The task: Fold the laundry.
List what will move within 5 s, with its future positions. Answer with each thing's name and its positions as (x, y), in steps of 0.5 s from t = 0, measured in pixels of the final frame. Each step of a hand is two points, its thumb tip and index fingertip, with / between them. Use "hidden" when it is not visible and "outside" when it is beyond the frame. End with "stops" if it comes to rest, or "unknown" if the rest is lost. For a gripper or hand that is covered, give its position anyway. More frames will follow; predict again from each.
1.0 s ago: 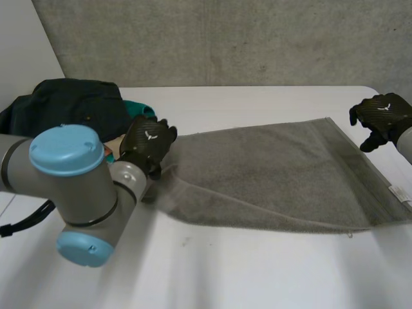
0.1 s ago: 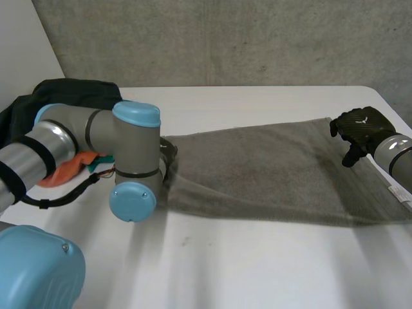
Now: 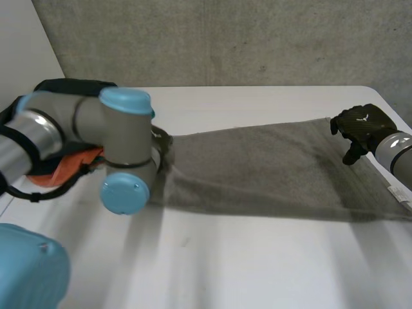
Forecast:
grey towel: (277, 171) (251, 140) (232, 132) (211, 156) (209, 172) (213, 176) (218, 114) (225, 41) (226, 86) (228, 130) (227, 138)
left black-gloved robot hand: (162, 165)/(170, 143) (138, 73)/(145, 50) (129, 46)/(139, 23) (103, 97)/(107, 77) (107, 136)/(108, 117) (116, 145)/(117, 127) (115, 142)/(117, 125) outside outside (115, 136)/(117, 124) (113, 134)/(111, 122)
right black-gloved robot hand: (346, 162)/(333, 133) (295, 193)/(288, 138) (284, 205)/(287, 157) (328, 167)/(323, 149) (325, 168)/(312, 151) (314, 181)/(299, 162) (318, 181)/(306, 173) outside outside (321, 165)/(294, 140) (318, 154)/(298, 140)

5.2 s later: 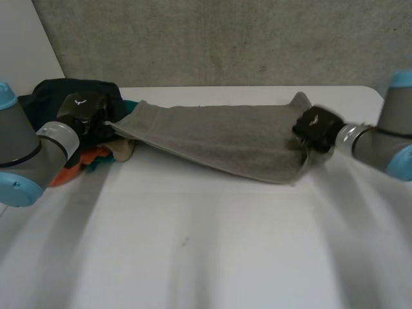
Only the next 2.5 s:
grey towel: (227, 137) (229, 140) (228, 146) (227, 151) (233, 160) (248, 183)
left black-gloved robot hand: (112, 133)/(108, 120) (112, 137)/(109, 124) (106, 149)/(108, 133) (102, 158)/(108, 140) (103, 175)/(111, 158) (102, 213)/(115, 199)
right black-gloved robot hand: (316, 148)/(300, 140) (330, 151)/(317, 141) (339, 170)/(313, 153) (342, 182)/(310, 162) (350, 190)/(331, 179) (388, 225)/(367, 211)

